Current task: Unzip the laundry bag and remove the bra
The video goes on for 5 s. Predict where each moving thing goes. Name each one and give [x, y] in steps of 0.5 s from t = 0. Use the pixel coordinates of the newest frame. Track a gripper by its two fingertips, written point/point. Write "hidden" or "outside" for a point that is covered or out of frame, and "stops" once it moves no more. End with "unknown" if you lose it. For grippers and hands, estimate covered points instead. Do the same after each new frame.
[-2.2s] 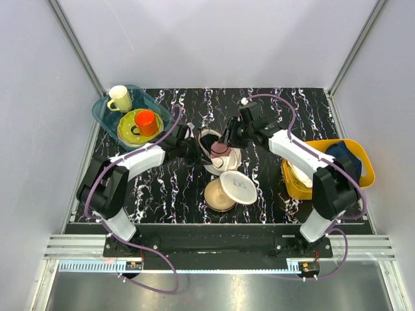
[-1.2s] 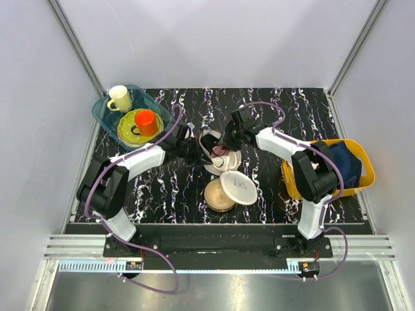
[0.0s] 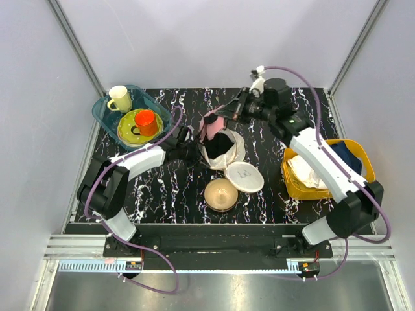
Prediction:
pink bra: [211, 125] [266, 107] [305, 132] [312, 147] [306, 155] [303, 154] [304, 155] [314, 153] [327, 151] [307, 168] [305, 163]
robot's right gripper: [218, 113]/[218, 113] [275, 93]/[275, 93] [316, 117]/[316, 117] [324, 134]/[324, 134] [308, 143]/[312, 146] [308, 142]/[308, 142] [299, 134]/[315, 148] [308, 147]/[308, 147] [345, 140]/[345, 140] [312, 160]/[313, 160] [305, 129]/[322, 145]

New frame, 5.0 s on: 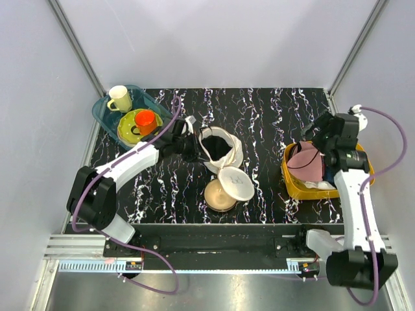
white mesh laundry bag: [226, 164] [227, 165] [227, 165] [227, 165] [228, 166] [226, 167] [213, 167] [210, 165] [211, 162] [200, 131] [202, 124]
black bra: [217, 147] [215, 148] [214, 149] [214, 149] [218, 139] [219, 133] [217, 136] [227, 123] [284, 125] [314, 154] [328, 165]
robot's left gripper: [209, 159]/[209, 159] [208, 162]/[208, 162] [207, 162]/[207, 162] [208, 161]/[208, 161] [206, 161]/[206, 161] [206, 161]/[206, 161] [210, 148]/[210, 148] [209, 151]/[209, 151] [204, 147]/[204, 147] [201, 117]/[201, 117] [200, 108]/[200, 108]
robot's right gripper: [305, 129]/[323, 145] [231, 145]/[244, 150] [212, 142]/[221, 144] [216, 150]/[216, 150] [226, 126]/[226, 126] [231, 111]/[231, 111] [211, 117]/[211, 117] [221, 91]/[221, 91] [291, 94]/[291, 94] [330, 131]/[330, 131] [348, 146]/[348, 146]

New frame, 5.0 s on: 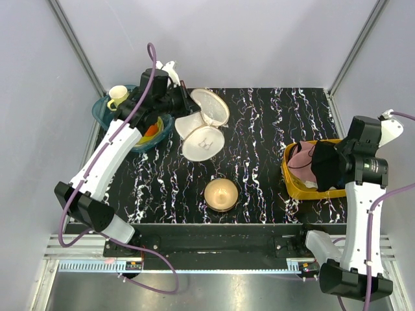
white mesh laundry bag: [202, 124] [199, 122] [196, 123] [196, 127] [196, 131] [197, 133] [197, 133] [198, 133] [215, 127] [228, 122] [228, 122]
black bra: [327, 166] [343, 157] [338, 161] [322, 167] [321, 166] [325, 167] [324, 166] stops
robot's left gripper: [199, 108]/[199, 108] [195, 107]/[195, 107] [194, 107]/[194, 107] [193, 110]/[193, 110] [193, 117]/[193, 117] [194, 117]/[194, 117] [193, 121]/[193, 121] [195, 118]/[195, 118] [213, 87]/[220, 85] [184, 121]/[203, 116] [164, 149]/[185, 146]
robot's right gripper: [349, 146]/[349, 146] [362, 142]/[362, 142] [371, 132]/[371, 132] [318, 162]/[318, 162] [313, 144]/[323, 156] [325, 154]/[334, 165] [320, 154]/[329, 169] [320, 141]/[332, 161] [321, 134]/[335, 155] [313, 135]/[328, 153] [298, 125]/[315, 140]

